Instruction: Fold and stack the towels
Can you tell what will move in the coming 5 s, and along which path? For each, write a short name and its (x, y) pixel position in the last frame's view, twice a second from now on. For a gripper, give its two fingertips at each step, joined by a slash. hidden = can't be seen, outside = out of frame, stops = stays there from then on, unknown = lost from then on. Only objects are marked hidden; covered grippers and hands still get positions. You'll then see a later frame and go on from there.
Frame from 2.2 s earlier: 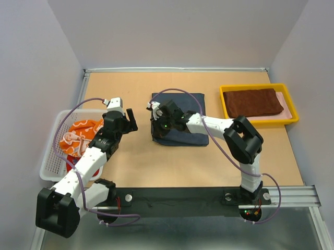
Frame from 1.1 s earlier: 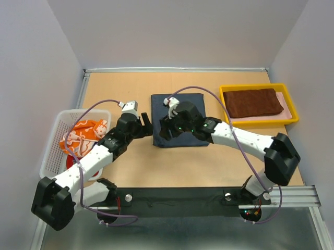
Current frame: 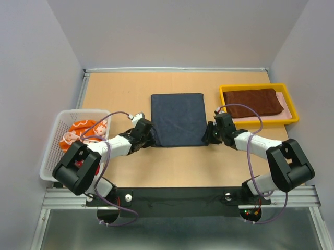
robot's left gripper: (151, 141)/(154, 141) (146, 141)/(153, 137) (151, 140)/(156, 138) (154, 139)/(159, 138) (153, 141)/(158, 140) (153, 141)/(156, 141) (154, 141)/(155, 141) (153, 141)/(153, 141) (151, 143)/(151, 143) (142, 146)/(154, 145) (156, 133)/(164, 133)

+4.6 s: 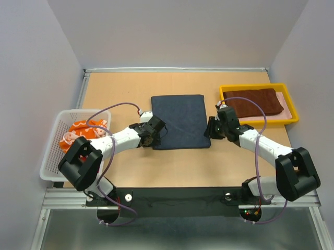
dark blue towel: (180, 122) (180, 122) (180, 127) (174, 134) stops
robot's left gripper: (142, 143)/(155, 142) (157, 136)/(165, 136) (152, 146)/(159, 146) (145, 150)/(158, 149) (149, 155)/(160, 155) (147, 153)/(162, 153) (140, 113)/(157, 115) (144, 104)/(157, 110) (148, 101)/(159, 108) (150, 103)/(158, 109) (153, 105)/(157, 109)
robot's right gripper: (204, 134)/(208, 135) (201, 136)/(205, 136) (202, 147)/(206, 147) (201, 130)/(204, 130) (196, 121)/(198, 121) (200, 116)/(204, 116) (203, 103)/(209, 101) (199, 110)/(204, 108) (200, 111)/(202, 110) stops

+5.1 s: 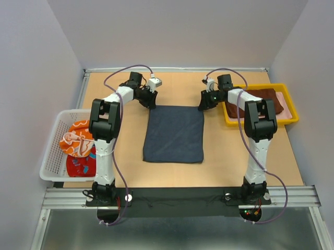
dark blue towel: (174, 134) (176, 133) (178, 104) (180, 86) (181, 104) (182, 122) (182, 131) (182, 135) (183, 139) stops
robot's left gripper: (154, 106)/(156, 108) (155, 107)/(155, 107) (149, 88)/(149, 88) (146, 87)/(146, 87) (147, 94)/(147, 94) (149, 107)/(149, 107) (151, 103)/(151, 103) (153, 120)/(153, 120) (154, 130)/(154, 130) (152, 136)/(152, 136) (153, 143)/(153, 143)
robot's right gripper: (199, 110)/(201, 109) (200, 107)/(200, 107) (206, 93)/(206, 93) (219, 80)/(219, 80) (218, 92)/(218, 92) (206, 105)/(206, 105) (207, 102)/(207, 102) (209, 116)/(209, 116) (211, 121)/(211, 121) (212, 131)/(212, 131) (213, 134)/(213, 134)

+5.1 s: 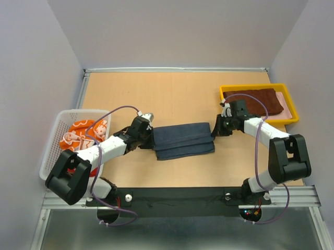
dark blue towel: (184, 141) (184, 141) (184, 141) (185, 141) (185, 142) (182, 140) (171, 140) stops
robot's left gripper: (153, 145)/(155, 145) (157, 144)/(169, 146) (161, 150)/(169, 150) (154, 157)/(162, 157) (158, 150)/(164, 150) (152, 147)/(158, 146) (144, 139)/(160, 141) (192, 146)/(202, 157) (195, 152)/(201, 161) (195, 156)/(197, 159) (196, 156)/(196, 156)
robot's right gripper: (212, 135)/(213, 135) (208, 130)/(212, 130) (198, 145)/(202, 145) (207, 148)/(211, 148) (210, 148)/(214, 149) (209, 149)/(214, 150) (212, 134)/(228, 138) (216, 138)/(231, 144) (215, 137)/(229, 143) (215, 137)/(228, 143) (209, 135)/(220, 142)

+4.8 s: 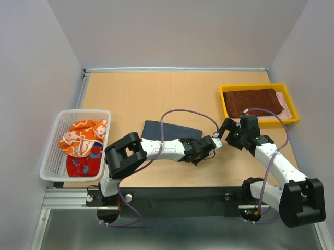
dark blue towel: (172, 141) (173, 141) (175, 141) (184, 136) (205, 122) (225, 108) (238, 102) (248, 102) (252, 103) stops
robot's left gripper: (196, 157)/(196, 157) (199, 152)/(199, 152) (200, 151)/(200, 151) (198, 143)/(208, 150) (141, 106)/(158, 108) (134, 123)/(150, 126) (135, 125)/(151, 127) (135, 126)/(151, 128) (135, 126)/(152, 129) (135, 126)/(151, 129) (109, 116)/(124, 110)
robot's right gripper: (213, 136)/(226, 142) (200, 137)/(209, 146) (188, 138)/(194, 146) (191, 136)/(191, 136) (211, 110)/(211, 110) (243, 95)/(243, 95) (261, 89)/(261, 89) (268, 87)/(268, 87) (266, 98)/(271, 97) (286, 97)/(301, 99) (232, 94)/(249, 96)

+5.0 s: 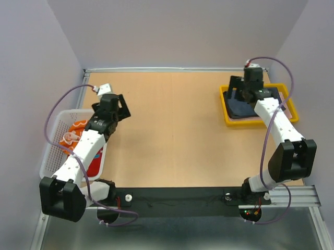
orange floral towel: (83, 137) (83, 137) (94, 132) (148, 109) (190, 112) (204, 139) (204, 139) (202, 140) (188, 133) (183, 132) (183, 132)
robot's left gripper: (108, 116)/(124, 110) (73, 147)/(82, 135) (75, 133)/(75, 133) (124, 59)/(124, 59) (152, 132)/(167, 130) (169, 139)/(184, 141) (177, 148)/(190, 151) (177, 150)/(177, 150) (165, 162)/(165, 162) (161, 156)/(176, 159) (176, 163)/(184, 167)
robot's right gripper: (232, 94)/(249, 96) (200, 124)/(214, 121) (199, 124)/(213, 121) (201, 119)/(216, 117) (205, 118)/(220, 115) (206, 135)/(217, 134) (208, 139)/(218, 139) (208, 142)/(218, 142) (192, 115)/(202, 115) (198, 125)/(209, 124) (202, 142)/(213, 142)

